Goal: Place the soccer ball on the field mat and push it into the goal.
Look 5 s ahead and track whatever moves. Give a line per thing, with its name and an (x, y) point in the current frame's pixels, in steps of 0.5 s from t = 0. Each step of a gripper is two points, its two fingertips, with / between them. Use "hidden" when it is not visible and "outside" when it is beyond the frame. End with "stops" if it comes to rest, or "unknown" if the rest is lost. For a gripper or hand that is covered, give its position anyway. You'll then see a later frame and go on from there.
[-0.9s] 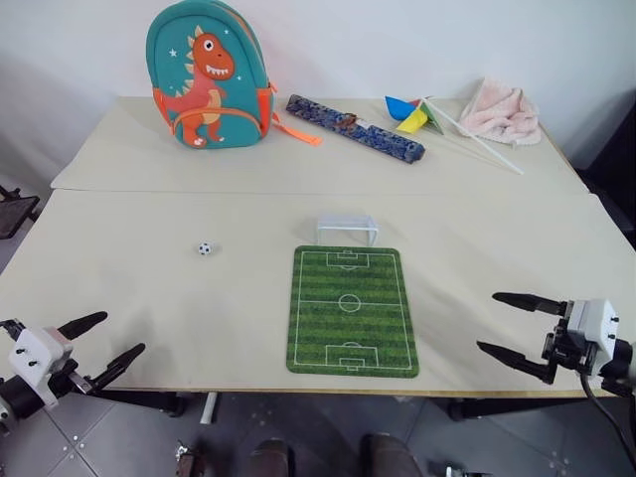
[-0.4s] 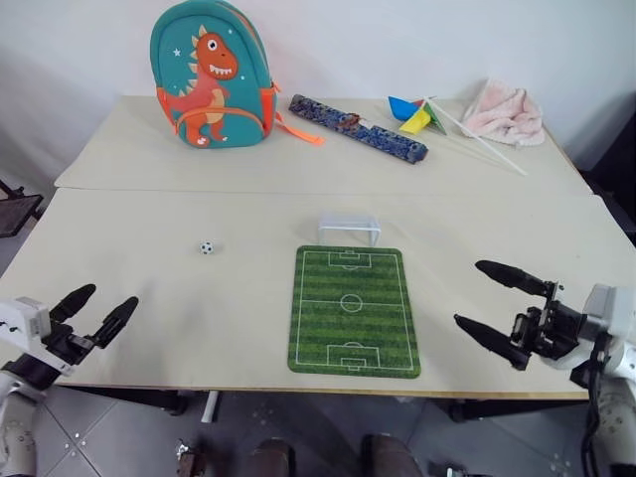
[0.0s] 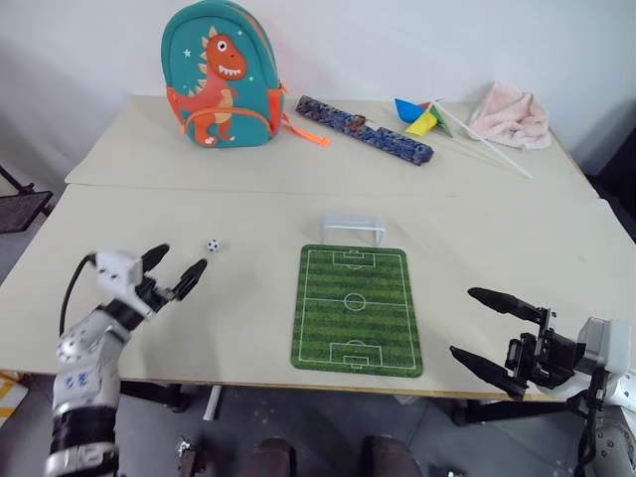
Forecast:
small soccer ball: (213, 245) (203, 248) (209, 243) (317, 308) (361, 341) (365, 354) (364, 356) (363, 355) (365, 357) (363, 356) (361, 310)
left gripper: (168, 246)/(206, 260) (196, 237)/(226, 250) (209, 237)/(223, 246) (321, 301)/(325, 318) (366, 334)/(366, 353) (369, 345)/(370, 366) (382, 333)/(385, 368) (379, 332)/(381, 367) (354, 377)/(354, 392) (365, 382)/(367, 392) (374, 321)/(378, 329)
right gripper: (468, 291)/(449, 347) (471, 297)/(451, 351) (477, 297)/(454, 347) (516, 334)/(505, 399) (531, 342)/(530, 412) (515, 343)/(518, 416) (506, 345)/(509, 417) (505, 339)/(505, 408) (508, 323)/(503, 384) (505, 336)/(502, 397) (521, 327)/(502, 378)

